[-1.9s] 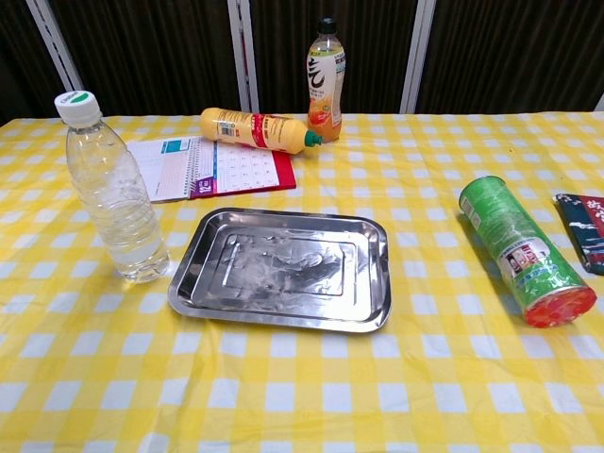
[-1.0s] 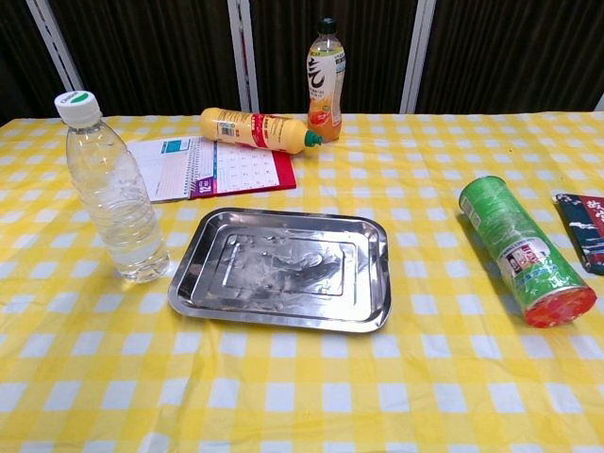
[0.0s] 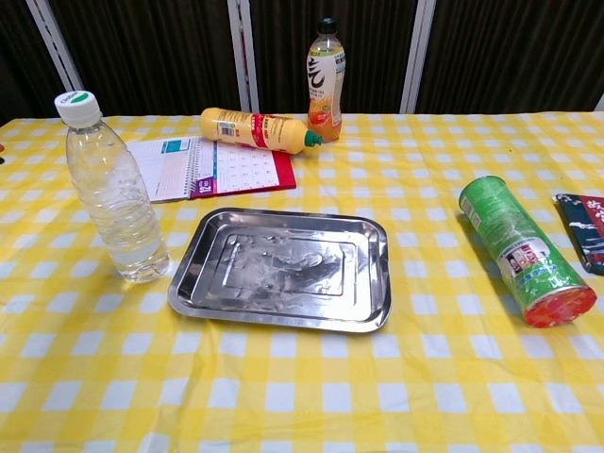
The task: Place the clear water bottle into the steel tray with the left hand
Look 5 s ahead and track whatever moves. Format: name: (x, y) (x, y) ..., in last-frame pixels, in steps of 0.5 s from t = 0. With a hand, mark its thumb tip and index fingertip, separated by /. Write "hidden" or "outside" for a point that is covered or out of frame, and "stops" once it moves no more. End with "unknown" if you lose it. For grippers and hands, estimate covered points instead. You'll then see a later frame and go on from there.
clear water bottle with white cap: (113, 193) (113, 193) (113, 193) (113, 193) (113, 190) (109, 167) (127, 71) (93, 21) (49, 100) (84, 35) (34, 71)
left robot hand with orange fingertips: (0, 233)/(4, 147) (44, 245)/(58, 164) (100, 255)/(111, 175) (135, 254)/(145, 171) (139, 232)/(154, 182) (140, 204)/(156, 171) (157, 103)/(170, 66) (115, 36)/(125, 17) (82, 132)/(89, 103) (68, 30)/(88, 24) (49, 85)/(59, 56)

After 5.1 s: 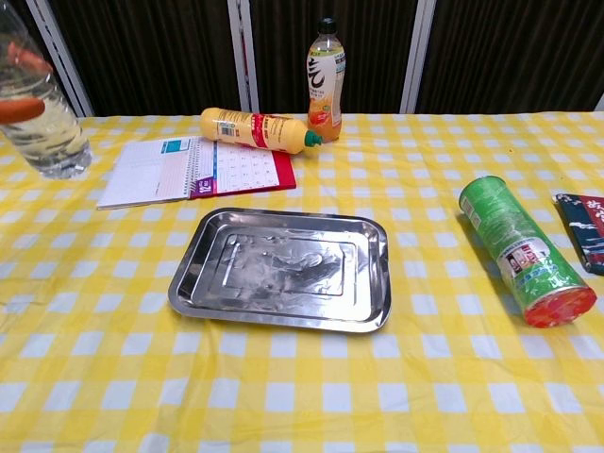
clear water bottle with white cap: (19, 85) (24, 83) hidden (2, 107) (54, 73) hidden (6, 137) (89, 73) (206, 149) (244, 170) (252, 186)
left robot hand with orange fingertips: (44, 107)/(52, 70) (45, 104)/(58, 66) outside outside (74, 88)/(78, 53) outside outside (126, 109)/(138, 72) (236, 187)/(244, 153) (270, 208)/(274, 173) (274, 221)/(277, 178)

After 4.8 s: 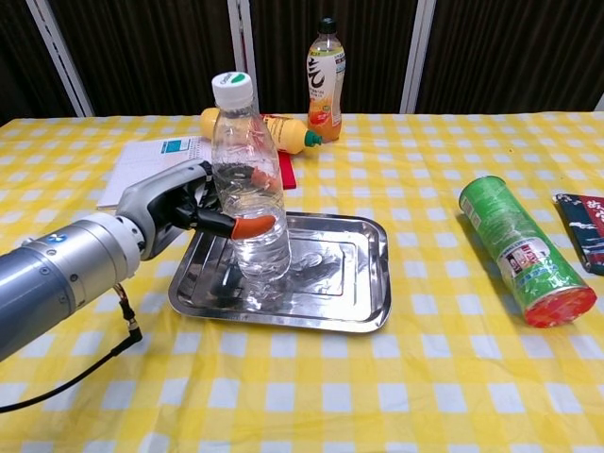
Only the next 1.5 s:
clear water bottle with white cap: (250, 183) (254, 191) (253, 198) (241, 198)
left robot hand with orange fingertips: (275, 220)/(278, 184) (274, 222)/(275, 169) (240, 212)/(241, 143) (108, 167)/(118, 87)

